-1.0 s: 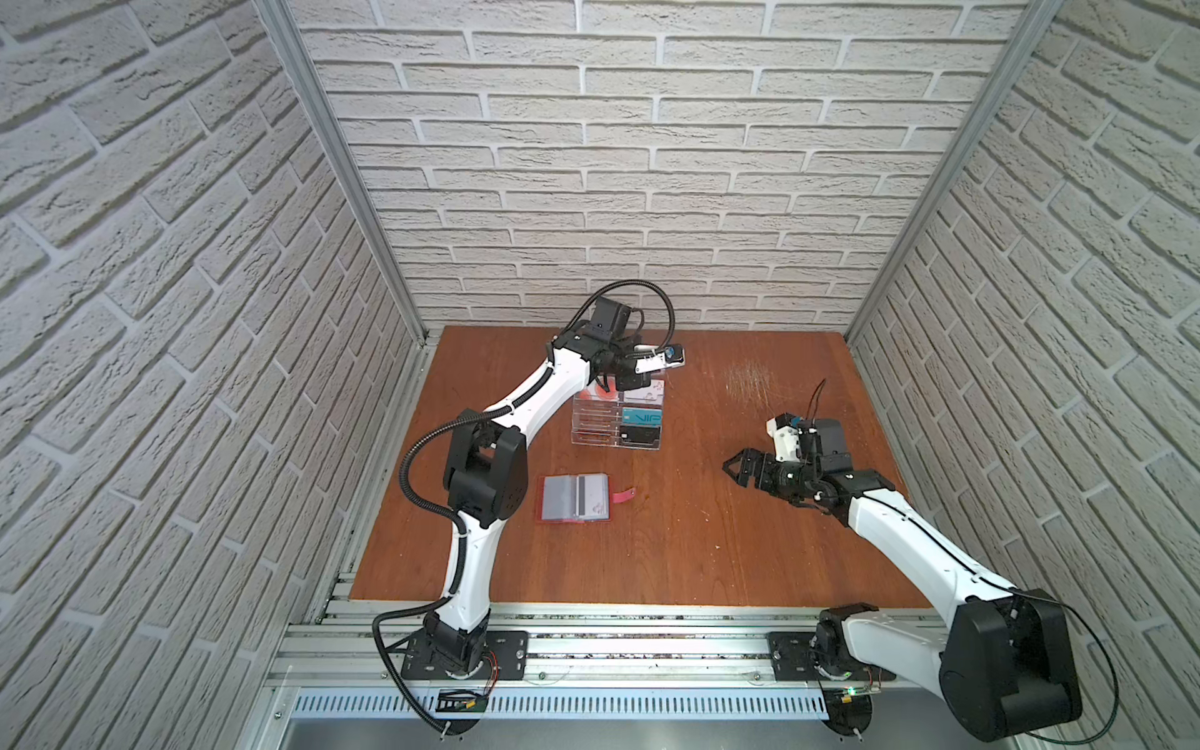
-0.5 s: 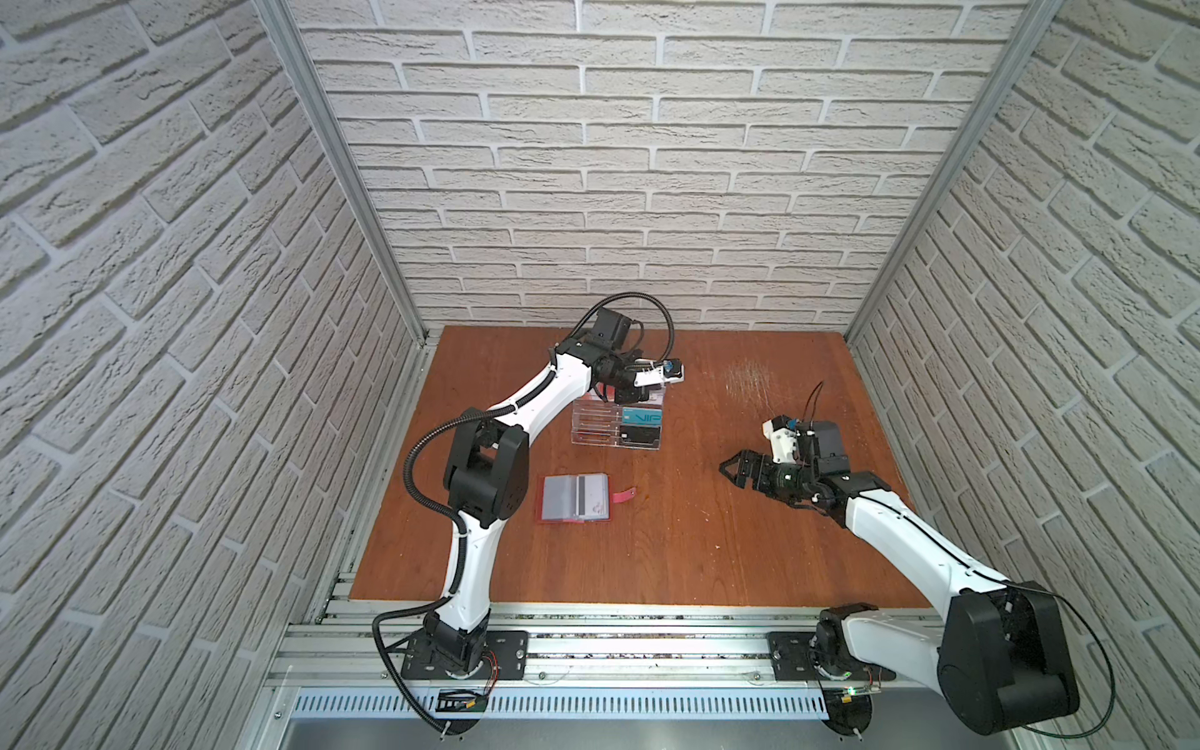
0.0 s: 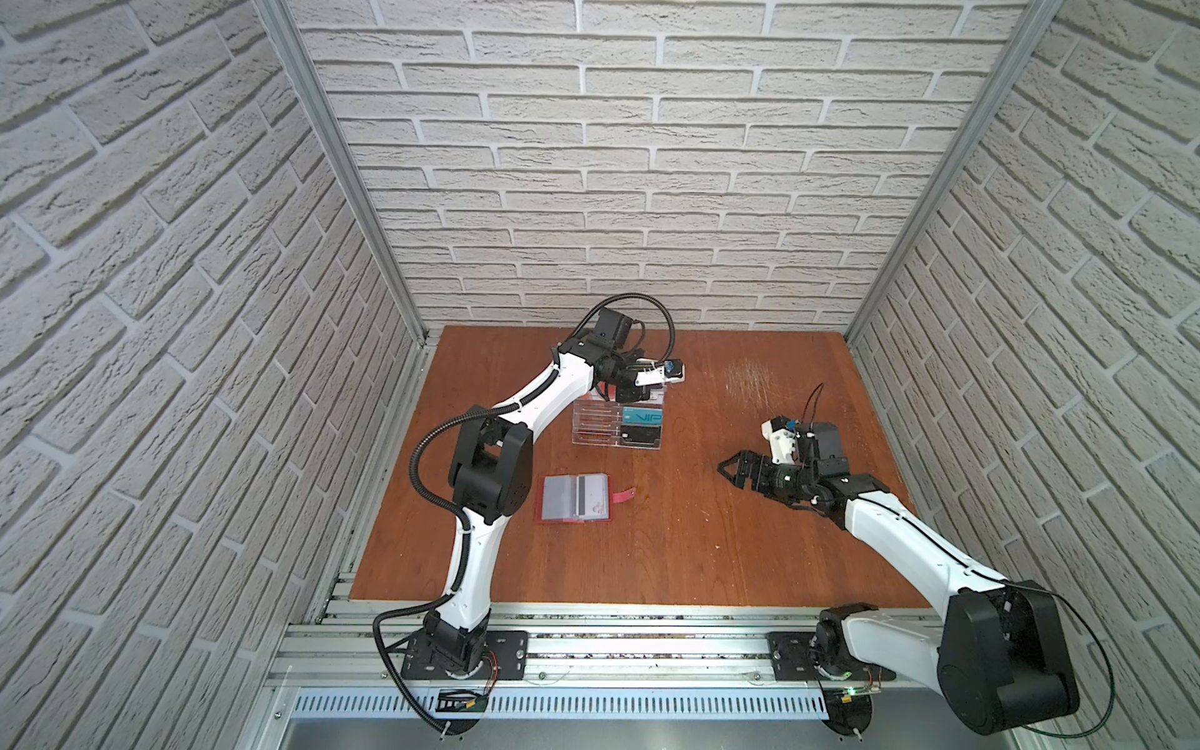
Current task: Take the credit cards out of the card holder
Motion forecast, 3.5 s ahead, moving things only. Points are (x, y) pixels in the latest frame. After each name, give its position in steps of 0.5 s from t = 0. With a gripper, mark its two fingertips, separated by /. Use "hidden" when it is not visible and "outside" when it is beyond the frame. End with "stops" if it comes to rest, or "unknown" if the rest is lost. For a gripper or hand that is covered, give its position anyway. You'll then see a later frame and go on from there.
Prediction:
robot's left gripper: (661, 385)/(661, 386) (654, 387)/(654, 387) (657, 386)/(657, 390) (657, 374)/(658, 388) (592, 314)/(622, 347) (448, 461)/(495, 458) (443, 445)/(488, 439) (447, 438)/(491, 432)
robot's right gripper: (720, 468)/(752, 480) (716, 465)/(747, 478) (714, 464)/(743, 477) (713, 464)/(742, 477) (724, 442)/(760, 453) (757, 461)/(802, 462) (748, 450)/(790, 447) (747, 441)/(789, 437)

